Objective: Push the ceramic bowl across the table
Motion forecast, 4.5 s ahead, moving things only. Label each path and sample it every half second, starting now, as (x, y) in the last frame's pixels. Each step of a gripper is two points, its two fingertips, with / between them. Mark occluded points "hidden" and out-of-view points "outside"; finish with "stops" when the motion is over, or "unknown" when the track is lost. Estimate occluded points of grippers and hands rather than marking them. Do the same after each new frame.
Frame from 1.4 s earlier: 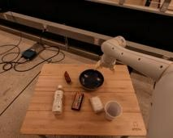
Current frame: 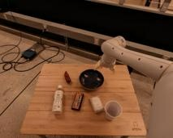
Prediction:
dark ceramic bowl: (91, 80) (91, 80) (91, 80) (91, 80) (91, 80) (92, 79) (97, 78) (101, 77) (105, 76) (107, 76)
robot's right gripper: (112, 73)/(95, 71) (112, 73)/(95, 71) (112, 74)/(95, 72) (109, 77)/(93, 77) (110, 80)/(95, 79) (115, 80)/(100, 79) (121, 79)/(105, 78) (127, 79)/(111, 78) (131, 80)/(115, 80) (135, 81)/(119, 80)

